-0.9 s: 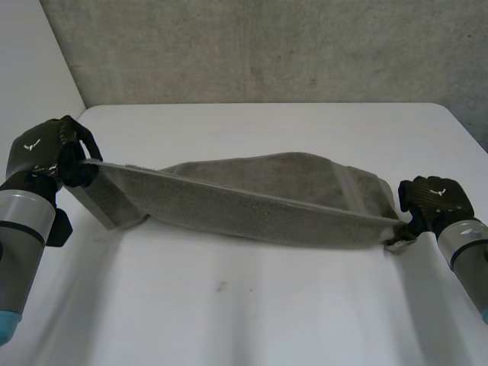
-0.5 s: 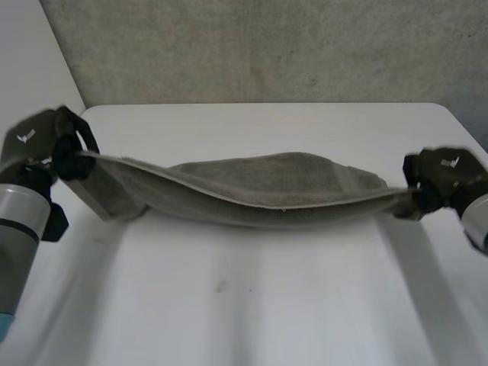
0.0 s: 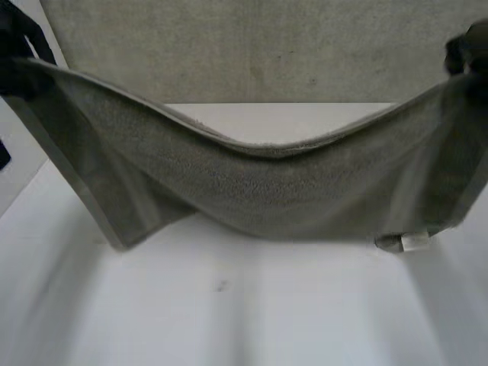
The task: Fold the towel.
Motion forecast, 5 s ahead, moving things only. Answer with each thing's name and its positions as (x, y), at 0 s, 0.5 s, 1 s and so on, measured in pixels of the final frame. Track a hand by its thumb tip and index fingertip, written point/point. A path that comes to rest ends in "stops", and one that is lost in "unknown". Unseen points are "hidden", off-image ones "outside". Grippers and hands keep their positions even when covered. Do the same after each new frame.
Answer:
gray towel: (251, 175) (250, 178) (249, 181) (248, 184) (249, 195) (264, 219) (265, 208) (265, 207) (264, 207) (263, 207) (326, 218)
left robot hand: (49, 79)/(55, 66) (68, 114)/(74, 102) (87, 149)/(93, 139) (106, 184)/(112, 176) (103, 217)/(111, 209) (112, 219)/(120, 202) (130, 193)/(135, 174) (124, 172)/(121, 111) (127, 188)/(122, 114) (134, 212)/(129, 135) (134, 217)/(129, 140)
right robot hand: (469, 91)/(454, 74) (438, 140)/(425, 120) (407, 189)/(396, 166) (377, 238)/(368, 212) (412, 224)/(401, 207) (430, 218)/(410, 195) (403, 181)/(389, 160) (407, 161)/(388, 106) (413, 185)/(396, 137) (418, 217)/(403, 190) (468, 188)/(458, 165)

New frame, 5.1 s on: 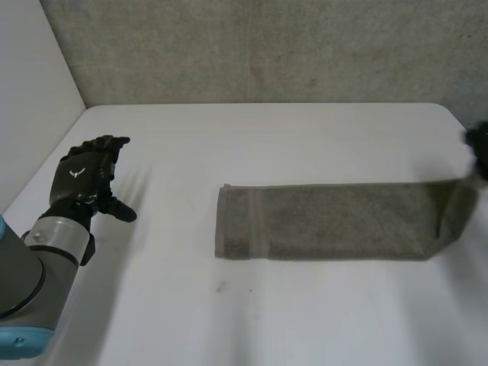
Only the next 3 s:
gray towel: (342, 221) (293, 219) (293, 220) (292, 225) (283, 226) (275, 227) (275, 227)
left robot hand: (134, 217)/(129, 140) (133, 217)/(127, 140) (134, 220)/(128, 143) (145, 223)/(141, 147) (197, 242)/(196, 170) (230, 247)/(232, 177) (190, 200)/(189, 117)
right robot hand: (480, 179)/(471, 156) (240, 251)/(219, 226) (365, 249)/(343, 198) (350, 217)/(334, 179) (329, 236)/(312, 187) (319, 241)/(302, 181) (350, 194)/(339, 120)

